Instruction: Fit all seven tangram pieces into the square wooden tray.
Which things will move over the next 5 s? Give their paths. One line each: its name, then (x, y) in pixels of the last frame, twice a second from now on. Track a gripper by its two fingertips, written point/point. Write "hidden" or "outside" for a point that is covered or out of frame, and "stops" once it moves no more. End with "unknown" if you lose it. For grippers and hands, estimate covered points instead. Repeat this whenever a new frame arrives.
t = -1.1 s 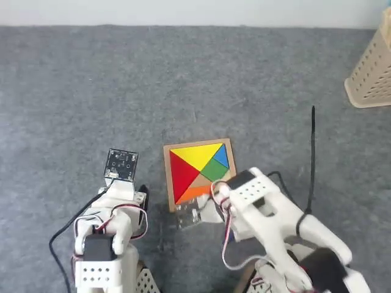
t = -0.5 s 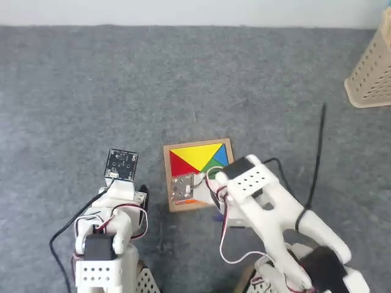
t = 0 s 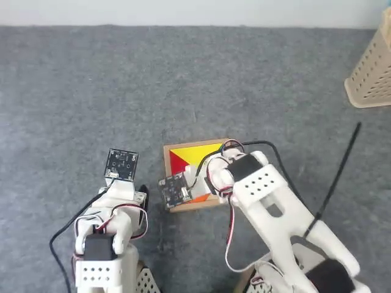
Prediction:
purple triangle tangram piece: hidden (208, 175) (214, 179) (221, 186) (224, 190) stops
right gripper: (222, 197)/(217, 181) (214, 184)/(206, 169) (221, 184)/(211, 170) (223, 185)/(212, 172) (220, 187)/(214, 172) (219, 191)/(222, 177) (219, 196)/(226, 183) (219, 195)/(226, 183) (218, 192)/(225, 181) (219, 197)/(225, 187) (230, 187)/(235, 176)

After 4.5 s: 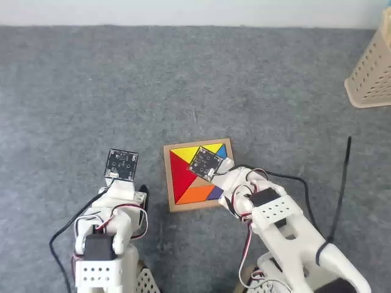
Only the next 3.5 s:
right gripper: (219, 197)/(225, 187) (230, 187)/(235, 176) (241, 177)/(244, 165) (257, 177)/(261, 167) (276, 183)/(282, 179) (286, 185)/(293, 184) (290, 186)/(296, 185) (293, 186)/(300, 186)

